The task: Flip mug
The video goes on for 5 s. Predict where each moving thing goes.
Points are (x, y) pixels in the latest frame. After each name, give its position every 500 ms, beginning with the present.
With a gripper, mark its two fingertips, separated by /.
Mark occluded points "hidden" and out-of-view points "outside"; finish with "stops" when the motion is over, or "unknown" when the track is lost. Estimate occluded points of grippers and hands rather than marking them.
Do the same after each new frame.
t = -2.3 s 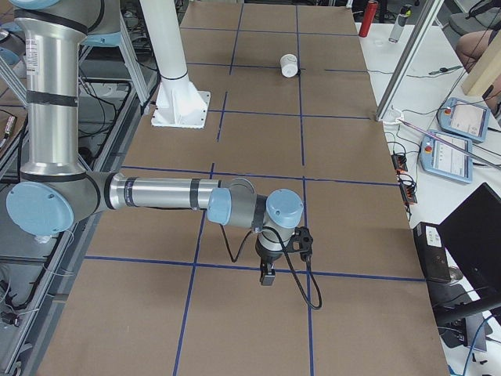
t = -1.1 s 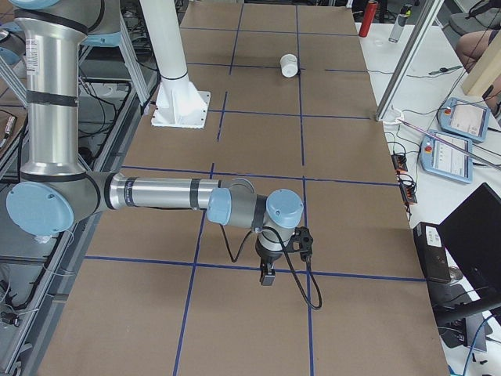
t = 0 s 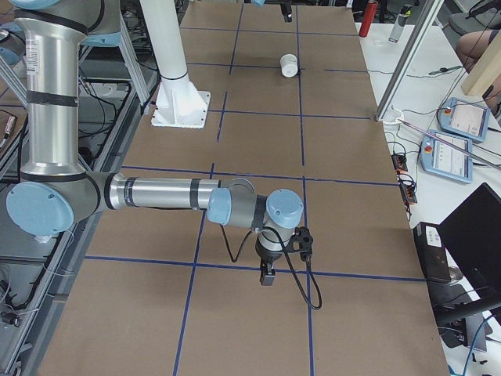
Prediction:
right gripper: (287, 22)/(290, 21) (287, 30)/(291, 27) (287, 39)/(292, 32) (287, 47)/(293, 38) (287, 51)/(292, 44) (287, 55)/(292, 49) (286, 57)/(291, 52) (285, 61)/(290, 58) (286, 60)/(288, 59) (286, 57)/(289, 56) (287, 53)/(290, 52)

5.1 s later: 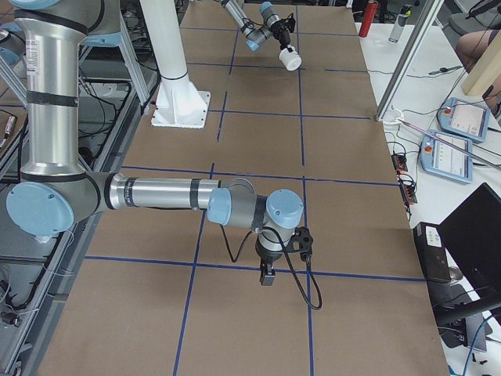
white mug: (290, 59) (294, 73) (298, 86) (295, 95) (290, 101) (285, 107) stops
right gripper: (287, 52)/(290, 51) (294, 67)/(296, 68) (300, 82)/(301, 84) (297, 92)/(298, 95) (291, 100)/(291, 103) (285, 108)/(284, 111) (284, 109)/(283, 114) (284, 108)/(283, 115) (290, 92)/(289, 99) (299, 66)/(298, 71) (309, 40)/(308, 44)

